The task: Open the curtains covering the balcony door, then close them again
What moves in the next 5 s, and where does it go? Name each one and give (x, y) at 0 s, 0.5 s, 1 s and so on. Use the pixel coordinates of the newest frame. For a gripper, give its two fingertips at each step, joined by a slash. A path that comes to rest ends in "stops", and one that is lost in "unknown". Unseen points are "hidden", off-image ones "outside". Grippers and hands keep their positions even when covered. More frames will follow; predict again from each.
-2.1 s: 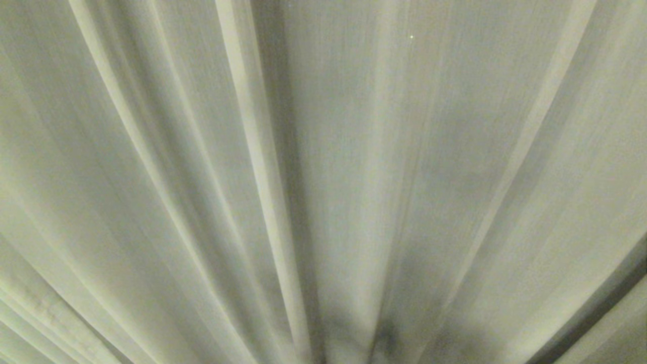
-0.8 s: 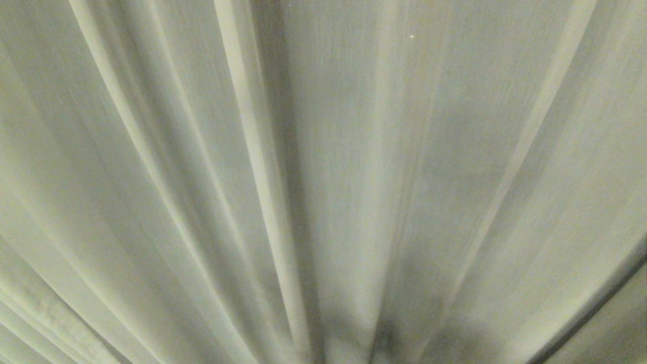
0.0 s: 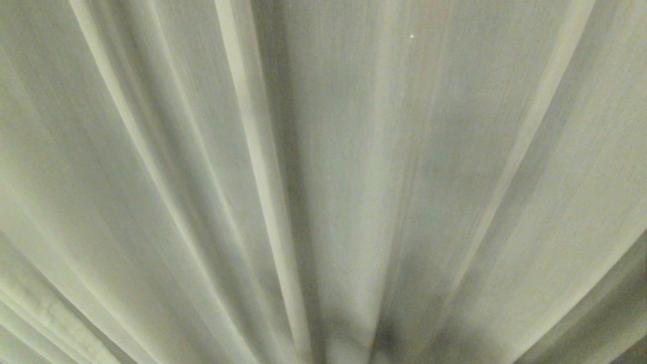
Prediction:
beige curtain: (606, 323) (606, 320) (605, 316) (593, 291) (582, 264) (570, 237) (559, 217) (542, 202) (521, 196) (518, 194) (533, 199)
robot gripper: outside outside outside outside outside (608, 49)/(609, 60) (533, 33)/(533, 43) (462, 25)/(462, 34) (412, 35)/(412, 44) (408, 47)/(408, 56) (449, 57)/(449, 66)

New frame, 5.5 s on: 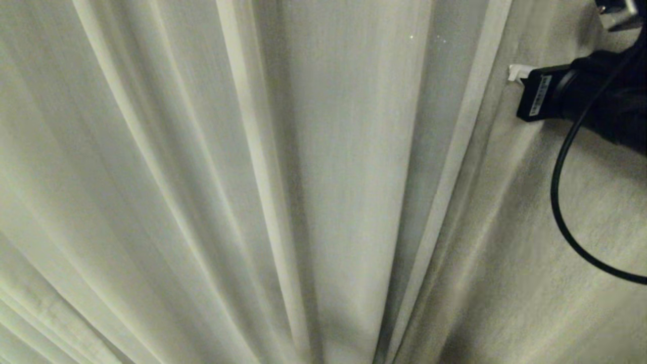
beige curtain: (548, 204) (546, 203) (549, 199) (545, 191) (443, 170) (415, 167) (389, 170) (345, 172) (332, 177) (324, 181) (323, 182)
robot gripper: (493, 68)/(493, 77) (504, 87)/(505, 97) (542, 119)/(541, 130) (611, 165)/(609, 177) outside outside outside outside outside outside outside

